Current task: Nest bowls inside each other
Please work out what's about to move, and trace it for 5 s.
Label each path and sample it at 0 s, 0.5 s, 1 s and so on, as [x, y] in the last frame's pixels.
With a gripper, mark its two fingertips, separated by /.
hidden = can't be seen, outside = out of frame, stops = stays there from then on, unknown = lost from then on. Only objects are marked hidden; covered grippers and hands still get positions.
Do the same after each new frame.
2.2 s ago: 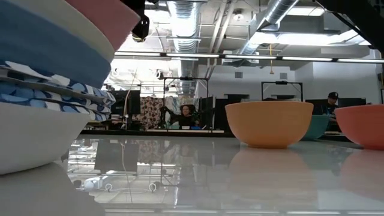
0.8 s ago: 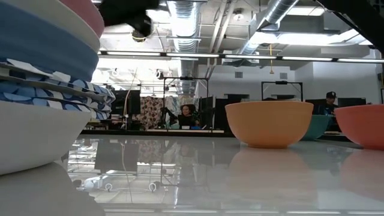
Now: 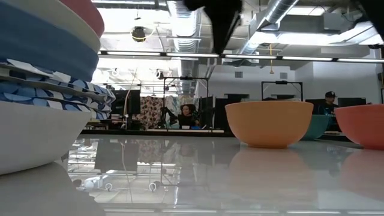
teal bowl: [307, 127] [307, 127] [307, 125] [307, 124] [286, 106] [235, 64] hidden hidden hidden hidden [102, 4]
robot's right gripper: [219, 55]/[220, 56] [287, 83]/[290, 83] [281, 110]/[289, 108] [289, 131]/[295, 128] [272, 114]/[272, 114] [223, 64]/[223, 64] [197, 13]/[197, 13] outside outside outside outside

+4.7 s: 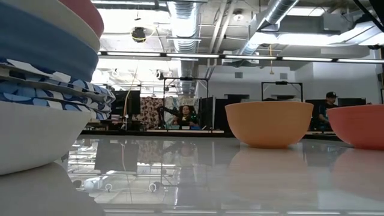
robot's right gripper: outside outside outside outside outside outside outside outside outside outside [213, 46]/[213, 46]

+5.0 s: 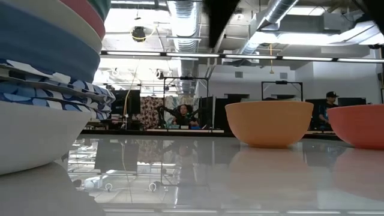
coral red bowl: [359, 125] [359, 125] [359, 125] [359, 125] [359, 125] [352, 120] [303, 92] hidden hidden hidden hidden
robot's right gripper: [213, 46]/[213, 46] [298, 51]/[300, 51] [361, 98]/[363, 100] [343, 100]/[349, 101] [350, 122]/[353, 119] [348, 127]/[348, 127] [290, 96]/[290, 96] [217, 77]/[217, 77] [165, 43]/[165, 43] outside outside

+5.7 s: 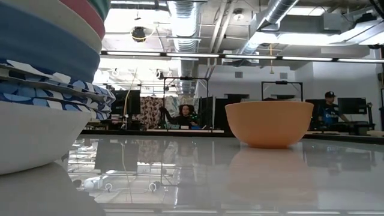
pink bowl: [86, 14] [92, 15] [98, 16] [99, 16] [99, 16] [98, 16] [97, 16] [94, 16] stops
teal bowl: [100, 7] [105, 9] [111, 10] [113, 10] [112, 10] [112, 10] [110, 10] stops
coral red bowl: hidden hidden [125, 5] [123, 3] [121, 3] [121, 3] [120, 3] [118, 4] [116, 4] [121, 6] [121, 6]
blue bowl: [44, 44] [47, 44] [51, 43] [51, 42] [51, 42] [51, 42] [51, 43] [50, 44] [50, 46] [51, 49] [51, 49]
cream bowl: [58, 22] [63, 22] [68, 22] [69, 21] [68, 20] [68, 20] [66, 21] [63, 21] [61, 22] stops
robot's right gripper: outside outside outside outside outside outside outside outside outside outside [159, 14]/[159, 14]

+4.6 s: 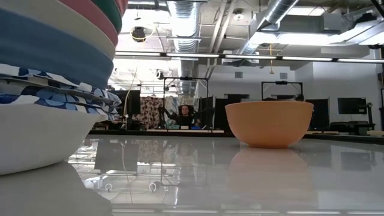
orange bowl: [269, 123] [269, 123] [269, 123] [271, 121] [269, 122] [267, 122] [262, 121] [253, 119] [198, 60] [151, 12] hidden
robot's right gripper: outside [189, 35]/[188, 36] [255, 72]/[251, 71] [258, 87]/[259, 91] [258, 111]/[258, 112] [243, 81]/[244, 86] [248, 123]/[247, 120] [244, 118]/[245, 118] [196, 59]/[196, 59] outside outside

